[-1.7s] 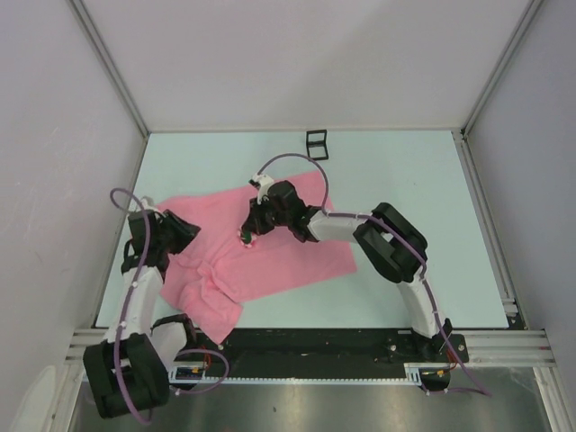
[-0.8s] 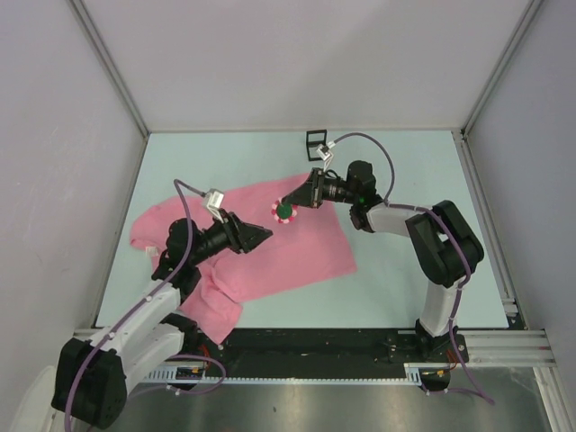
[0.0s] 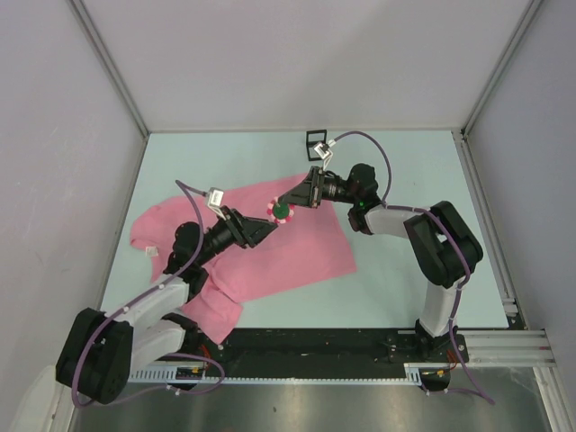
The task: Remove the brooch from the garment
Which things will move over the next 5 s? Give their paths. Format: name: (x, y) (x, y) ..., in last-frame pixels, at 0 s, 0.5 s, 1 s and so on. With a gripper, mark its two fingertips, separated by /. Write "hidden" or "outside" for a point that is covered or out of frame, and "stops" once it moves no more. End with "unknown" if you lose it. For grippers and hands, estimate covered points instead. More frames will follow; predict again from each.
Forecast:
pink flower brooch: (281, 211) (279, 212) (275, 212) (268, 208) (268, 210) (266, 214) (265, 216) (265, 215) (265, 215) (264, 212) (263, 210)
robot's left gripper: (269, 220)/(276, 223) (275, 217)/(277, 217) (271, 218)/(271, 218) (264, 215)/(264, 215) (266, 217)/(266, 217) stops
robot's right gripper: (279, 199)/(279, 199) (277, 199)/(277, 199) (278, 198)/(278, 197) (274, 206)/(273, 202) (267, 214)/(269, 210) (265, 217)/(267, 213) (265, 217)/(266, 213) (263, 218)/(265, 214) (263, 216)/(265, 214) (263, 212)/(263, 210) (262, 212)/(263, 210)

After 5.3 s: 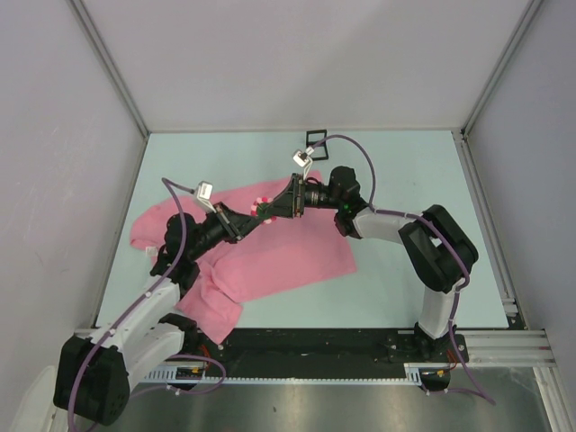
pink flower brooch: (263, 210) (263, 210) (263, 210) (264, 212) (264, 212) (263, 214) (256, 204) (256, 192) (267, 191) hidden hidden
robot's left gripper: (262, 218)/(262, 218) (262, 219)/(262, 219) (261, 218)/(261, 218) (262, 220)/(262, 220) (262, 220)/(262, 220) (260, 222)/(260, 222) (254, 211)/(254, 211) (251, 196)/(251, 196) (270, 182)/(270, 182) (322, 151)/(322, 151) (313, 150)/(313, 150)
robot's right gripper: (261, 211)/(262, 209) (262, 212)/(262, 210) (262, 210)/(263, 209) (265, 210)/(265, 209) (265, 209)/(266, 208) (267, 206)/(269, 204) (271, 206)/(276, 203) (282, 192)/(295, 195) (337, 189)/(352, 195) (396, 200)/(410, 209) (390, 206)/(404, 214)

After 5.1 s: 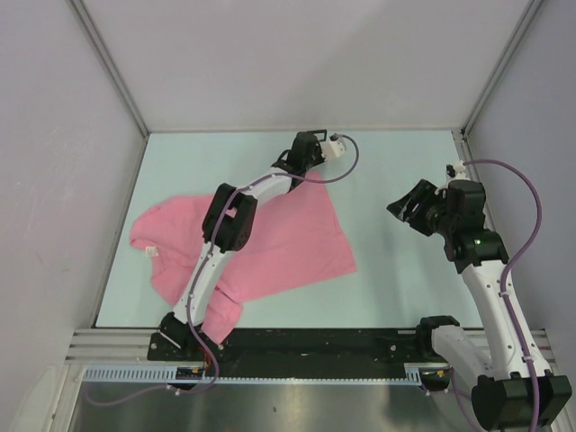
robot's left gripper: (311, 149)/(311, 149) (314, 144)/(314, 144) (313, 151)/(313, 151) (315, 147)/(315, 147) (315, 148)/(315, 148) (314, 149)/(314, 149) (314, 150)/(314, 151) (312, 151)/(314, 157) (310, 150)/(313, 159) (303, 152)/(310, 165) (272, 138)/(293, 147)
robot's right gripper: (389, 207)/(403, 215) (388, 209)/(402, 217) (387, 211)/(400, 219) (384, 212)/(398, 220) (384, 213)/(397, 220) (382, 214)/(395, 222) (381, 215)/(395, 222) (381, 216)/(394, 224) (379, 217)/(392, 224) (377, 219)/(390, 226) (373, 220)/(390, 227)

